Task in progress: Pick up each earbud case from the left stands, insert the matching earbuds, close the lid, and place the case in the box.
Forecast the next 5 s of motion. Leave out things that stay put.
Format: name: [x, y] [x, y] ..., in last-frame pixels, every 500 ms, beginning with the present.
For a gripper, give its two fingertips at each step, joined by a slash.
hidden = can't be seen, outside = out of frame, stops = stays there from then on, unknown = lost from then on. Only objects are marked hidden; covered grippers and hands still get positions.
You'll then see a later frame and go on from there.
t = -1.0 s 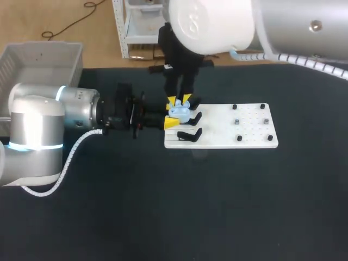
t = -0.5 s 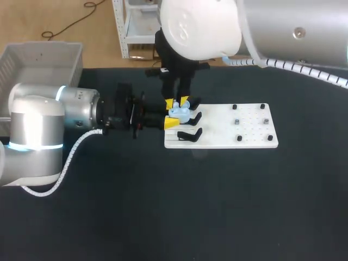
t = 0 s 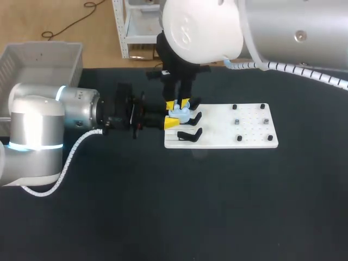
light blue earbud case: [179, 112] [179, 112] [179, 112] [179, 112] [179, 112] [179, 112] [179, 112] [179, 114] [178, 105] [158, 83] [93, 69]
robot's left gripper: [179, 113]/[179, 120] [179, 113]/[179, 120] [180, 113]/[179, 120] [179, 113]/[179, 120] [179, 113]/[179, 120] [179, 113]/[179, 120] [179, 113]/[179, 120] [179, 113]/[179, 120] [178, 104]/[177, 111] [157, 82]/[157, 88] [89, 70]/[92, 76]
robot's right gripper: [173, 109]/[179, 108] [173, 108]/[179, 107] [172, 109]/[178, 108] [163, 106]/[180, 103] [172, 84]/[207, 85] [181, 96]/[215, 99] [183, 103]/[218, 105] [184, 93]/[219, 97] [213, 86]/[248, 93] [227, 89]/[260, 97] [227, 90]/[260, 97]

